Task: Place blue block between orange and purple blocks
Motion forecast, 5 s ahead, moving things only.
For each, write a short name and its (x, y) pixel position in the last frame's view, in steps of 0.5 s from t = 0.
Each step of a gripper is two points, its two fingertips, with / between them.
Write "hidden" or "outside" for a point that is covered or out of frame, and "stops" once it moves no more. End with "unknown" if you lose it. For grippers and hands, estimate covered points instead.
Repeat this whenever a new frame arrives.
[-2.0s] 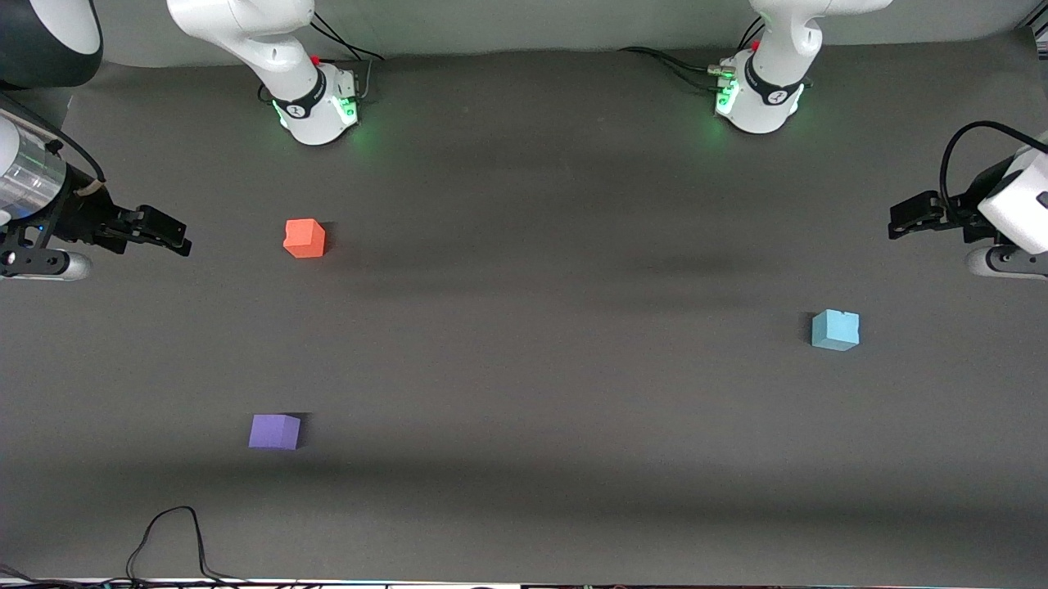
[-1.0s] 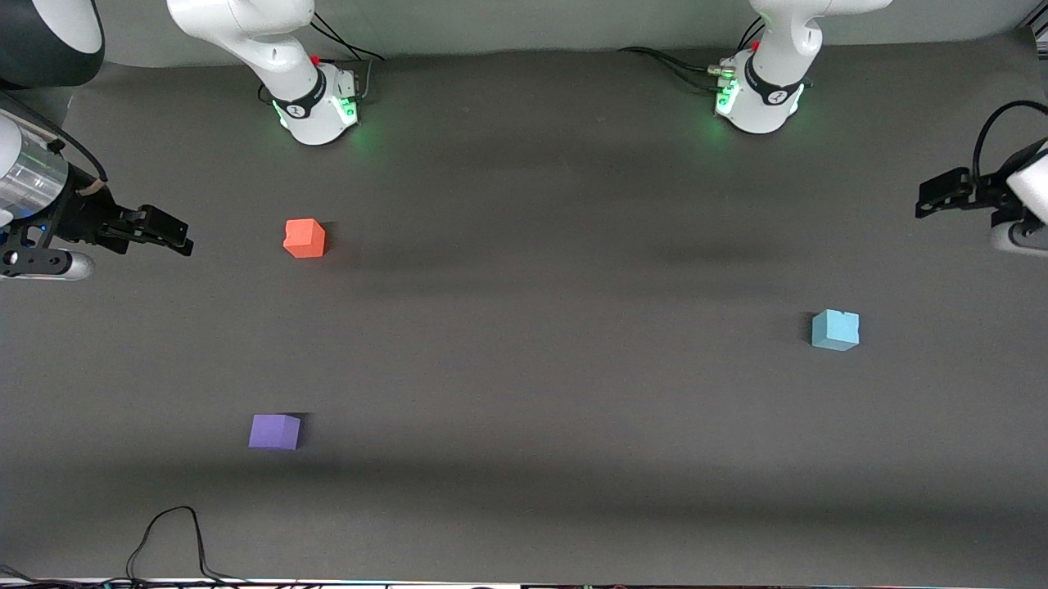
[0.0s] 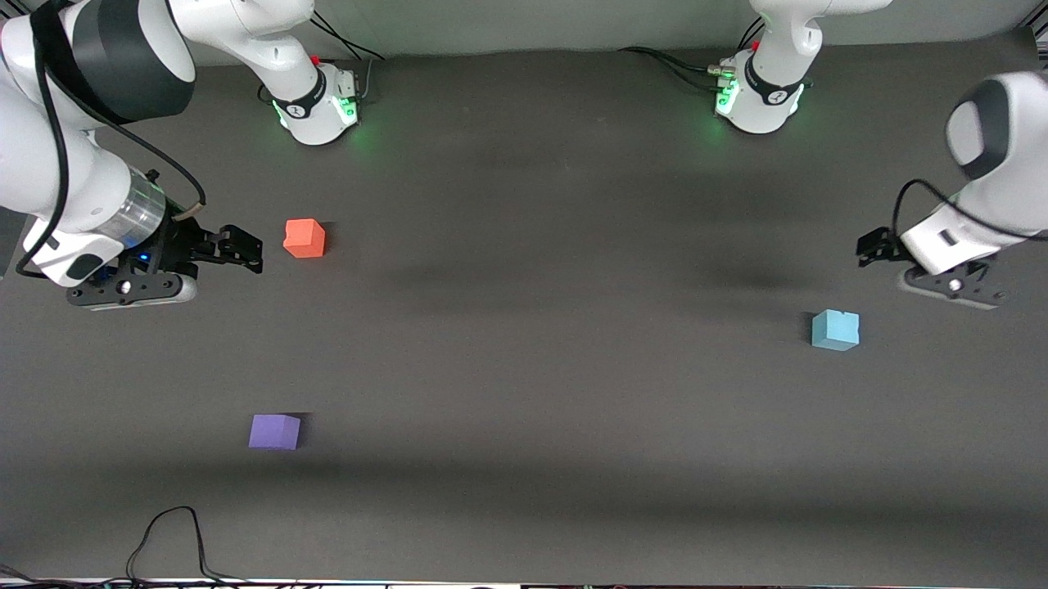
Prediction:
light blue block: (835, 330) (835, 330) (835, 330) (839, 330) (843, 330) (846, 330) (774, 294) (610, 273) hidden (539, 291) (539, 291)
robot's left gripper: (866, 260)/(923, 272) (833, 297)/(883, 309) (819, 314)/(866, 327) (822, 322)/(869, 335) (824, 324)/(862, 334) (840, 325)/(870, 332) (781, 291)/(814, 293) (587, 272)/(616, 269) (531, 287)/(555, 283) (522, 296)/(561, 290) (571, 308)/(620, 307)
robot's right gripper: (198, 274)/(258, 268) (229, 270)/(289, 263) (281, 271)/(341, 262) (289, 274)/(348, 263) (291, 275)/(349, 265) (293, 278)/(351, 268) (294, 274)/(352, 265) (304, 276)/(361, 266) (344, 280)/(401, 272) (385, 279)/(442, 273) (393, 287)/(449, 280)

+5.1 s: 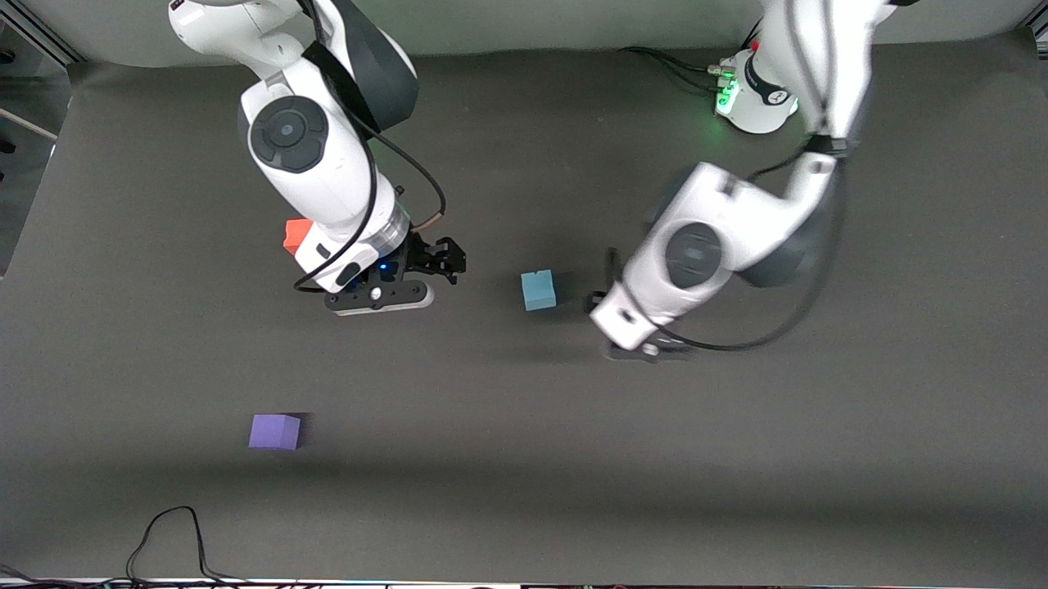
light blue block: (539, 291) (539, 291) (539, 291) (532, 293) (519, 297) (511, 300) (510, 300) (509, 301) (508, 301) (480, 294) (389, 315)
robot's left gripper: (605, 311)/(656, 311) (807, 288)/(864, 291) (928, 227)/(1000, 229) (925, 227)/(999, 229) (915, 227)/(988, 230) stops
robot's right gripper: (397, 284)/(453, 278) (504, 262)/(553, 255) (524, 294)/(566, 286) (512, 301)/(549, 294) (519, 299)/(526, 298) (488, 297)/(508, 295) (482, 303)/(523, 297) (492, 305)/(523, 300) (495, 305)/(519, 301) (468, 295)/(493, 291) (365, 320)/(391, 314)

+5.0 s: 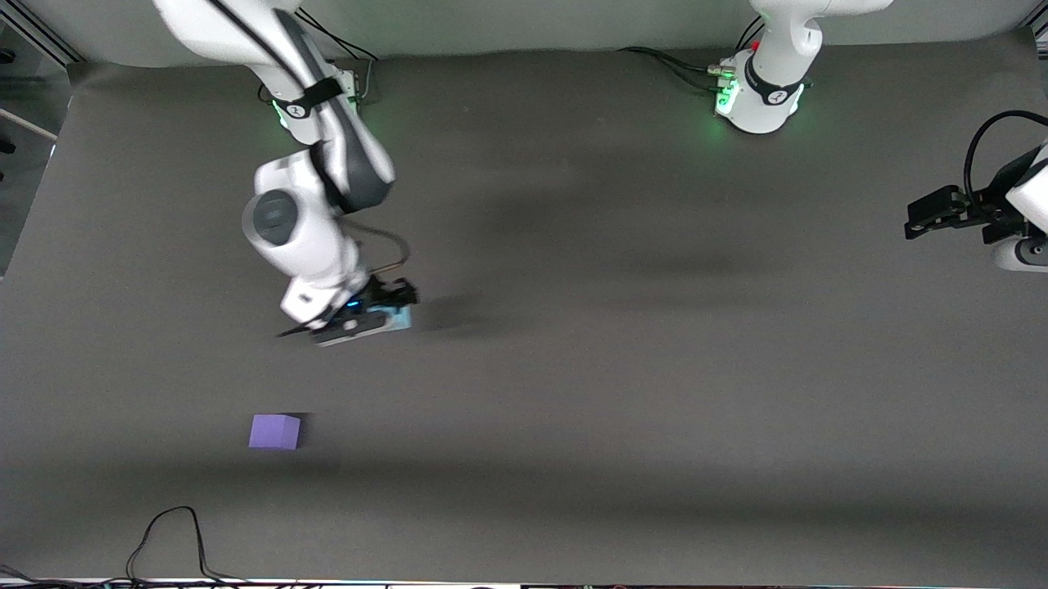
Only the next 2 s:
light blue block: (391, 314) (351, 322) (311, 330) (293, 334) (293, 334)
robot's right gripper: (372, 319)/(398, 312) (290, 331)/(314, 325) (279, 338)/(301, 332) (270, 342)/(308, 332) (223, 313)/(267, 305)

